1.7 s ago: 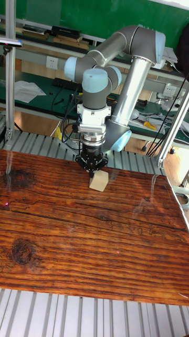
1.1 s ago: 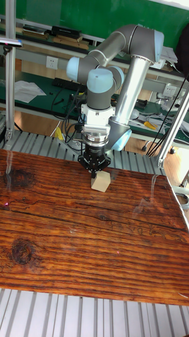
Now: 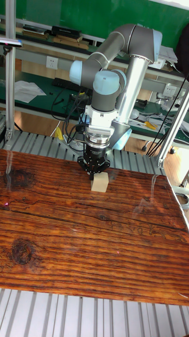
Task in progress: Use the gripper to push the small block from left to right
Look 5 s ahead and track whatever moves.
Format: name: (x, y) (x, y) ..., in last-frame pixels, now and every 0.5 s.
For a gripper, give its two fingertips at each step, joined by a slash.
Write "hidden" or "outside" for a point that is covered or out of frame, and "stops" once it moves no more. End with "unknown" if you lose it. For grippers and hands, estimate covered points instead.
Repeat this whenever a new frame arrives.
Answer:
small wooden block: (100, 182) (102, 182) (103, 182) (104, 183) (105, 183) (107, 183) (110, 182) (113, 182) (116, 182) (119, 183) (123, 183)
black two-finger gripper: (91, 180)/(92, 180) (93, 180)/(95, 180) (94, 181)/(96, 181) (94, 182)/(96, 182) (95, 183)/(97, 183) (98, 181)/(100, 181) (101, 180)/(102, 180) (104, 179)/(106, 179) (107, 179)/(109, 179) (110, 179)/(112, 180) (114, 180)/(116, 180)

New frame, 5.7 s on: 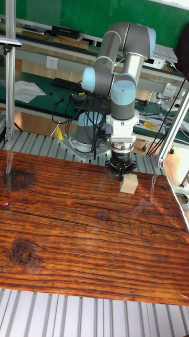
small wooden block: (129, 184) (132, 185) (136, 186) (139, 187) (143, 188) (146, 189) (149, 190) (152, 191) (154, 192) (156, 193) (157, 193)
black two-finger gripper: (120, 181)/(122, 181) (123, 182)/(125, 182) (126, 183)/(128, 183) (130, 185)/(132, 185) (134, 185)/(135, 185) (137, 186)/(139, 186) (140, 188)/(142, 187) (143, 189)/(144, 189) (144, 190)/(146, 190) (147, 192)/(148, 191) (147, 192)/(149, 192)

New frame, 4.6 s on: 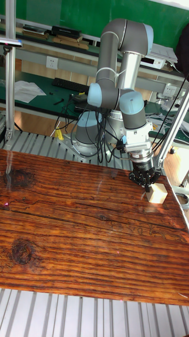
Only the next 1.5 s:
black two-finger gripper: (147, 192)/(149, 192) (147, 192)/(149, 192) (147, 192)/(148, 192) (141, 193)/(143, 193)

